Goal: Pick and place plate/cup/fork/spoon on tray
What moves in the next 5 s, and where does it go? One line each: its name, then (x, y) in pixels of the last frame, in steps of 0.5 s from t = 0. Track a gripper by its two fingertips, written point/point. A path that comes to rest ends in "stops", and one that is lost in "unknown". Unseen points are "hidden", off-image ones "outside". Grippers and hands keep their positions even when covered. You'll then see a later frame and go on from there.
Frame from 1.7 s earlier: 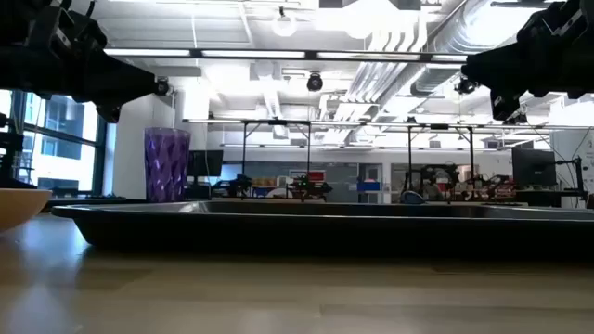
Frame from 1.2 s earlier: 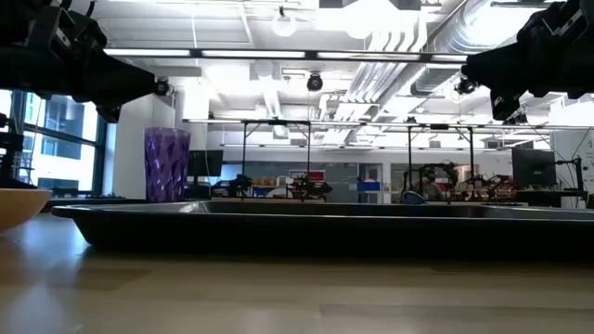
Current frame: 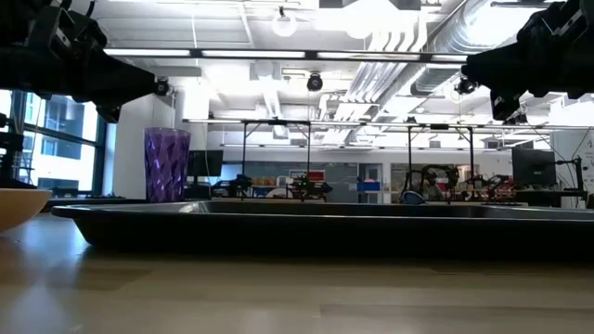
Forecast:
robot's left gripper: (157, 86)/(154, 79) (157, 86)/(154, 79) (157, 86)/(154, 79) (158, 87)/(155, 78) (158, 82)/(155, 72) (160, 75)/(158, 65) (159, 45)/(156, 33) (171, 28)/(172, 14) (196, 40)/(199, 33) (179, 74)/(182, 72) (171, 108)/(176, 106)
robot's right gripper: (467, 62)/(463, 68) (467, 62)/(463, 68) (467, 62)/(463, 68) (467, 62)/(463, 68) (466, 63)/(462, 69) (464, 62)/(460, 69) (456, 69)/(455, 76) (464, 38)/(462, 47) (470, 1)/(468, 13) (451, 7)/(452, 17) (434, 24)/(436, 34)

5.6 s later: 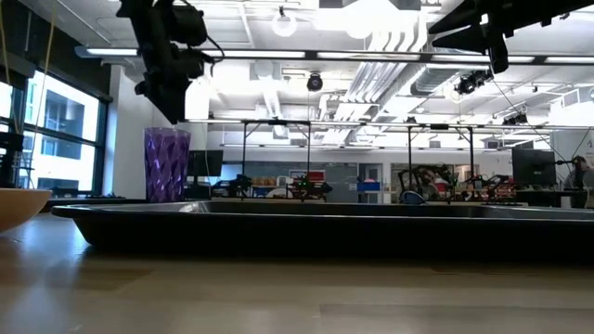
purple faceted cup: (167, 169) (167, 169) (166, 169) (168, 164) (178, 147) (212, 98) (230, 87) (236, 106) (237, 124) (237, 142) (238, 154)
robot's left gripper: (177, 124)/(183, 122) (177, 139)/(184, 138) (178, 144)/(181, 144) (179, 144)/(179, 144) (186, 118)/(186, 118) (219, 60)/(219, 60) (228, 39)/(228, 39) (238, 78)/(238, 77) (242, 102)/(242, 101) (248, 112)/(248, 112) (247, 113)/(248, 112)

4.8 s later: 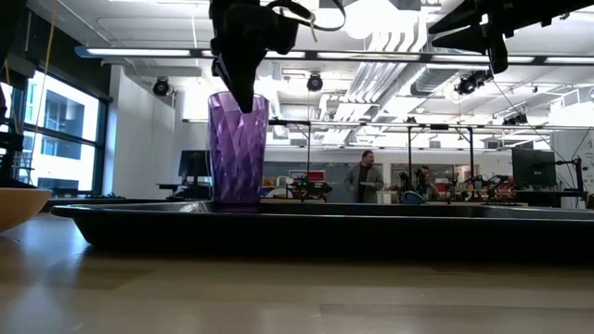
robot's left gripper: (248, 113)/(248, 113) (247, 113)/(248, 112) (245, 112)/(247, 109) (251, 105)/(254, 99) (254, 74)/(256, 66) (240, 22)/(242, 14) (216, 19)/(218, 12) (193, 51)/(195, 46) (189, 46)/(191, 40) (198, 41)/(201, 35) (195, 52)/(199, 48)
robot's right gripper: (429, 32)/(431, 42) (429, 32)/(431, 42) (429, 32)/(431, 42) (429, 32)/(431, 42) (428, 30)/(431, 40) (428, 4)/(430, 15) (428, 13)/(433, 20) (428, 60)/(435, 64) (420, 105)/(429, 108) (424, 149)/(441, 150) (434, 179)/(451, 178)

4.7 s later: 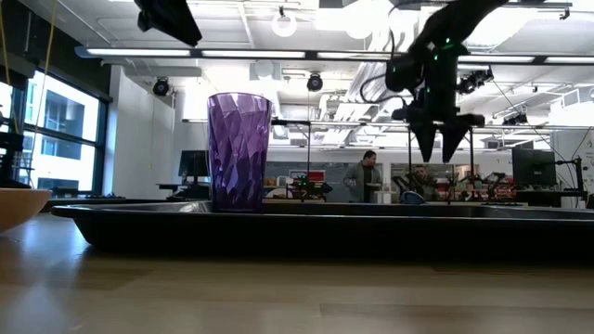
metal spoon with pale handle: hidden hidden hidden hidden hidden hidden hidden (444, 194) (445, 152) (460, 136) (478, 129)
robot's left gripper: (197, 45)/(200, 40) (194, 54)/(198, 50) (191, 57)/(197, 54) stops
robot's right gripper: (427, 164)/(444, 165) (435, 187)/(452, 187) (435, 207)/(452, 206) (438, 215)/(453, 213) (438, 219)/(453, 217) (441, 219)/(448, 219) (445, 219)/(446, 219) (442, 200)/(443, 200) (435, 150)/(435, 150) (453, 120)/(453, 120) (463, 107)/(463, 107)

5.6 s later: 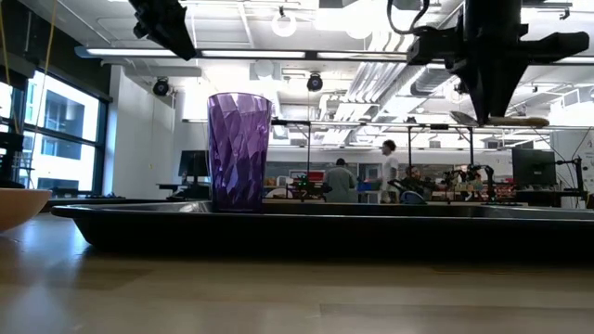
metal spoon with pale handle: (499, 121) (515, 157) (530, 194) (537, 212) (539, 217) (540, 221) stops
robot's right gripper: (487, 126)/(487, 126) (491, 165)/(491, 165) (518, 195)/(519, 195) (544, 233)/(544, 233) (528, 226)/(528, 226) (533, 232)/(538, 231) (527, 233)/(544, 230) (521, 220)/(543, 215) (472, 175)/(492, 172) (399, 123)/(415, 124) (357, 92)/(369, 94)

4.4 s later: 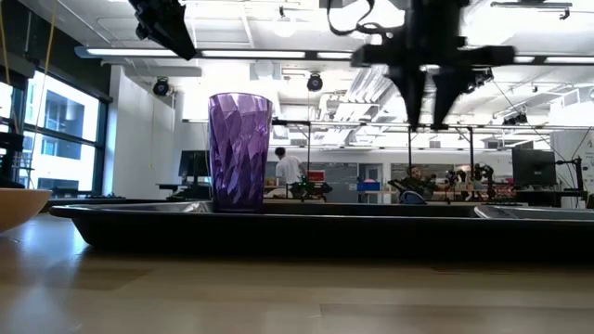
robot's left gripper: (191, 59)/(195, 56) (191, 59)/(195, 56) (176, 68)/(181, 65) (171, 66)/(173, 55) (142, 52)/(137, 35) (116, 45)/(103, 24) (79, 87)/(52, 71) (47, 144)/(12, 135) (13, 187)/outside outside outside
robot's right gripper: (414, 132)/(432, 132) (361, 96)/(374, 98) (347, 70)/(357, 72) (346, 27)/(354, 30) (356, 27)/(363, 30) (361, 33)/(369, 35) (360, 32)/(367, 36) (364, 34)/(371, 38) stops

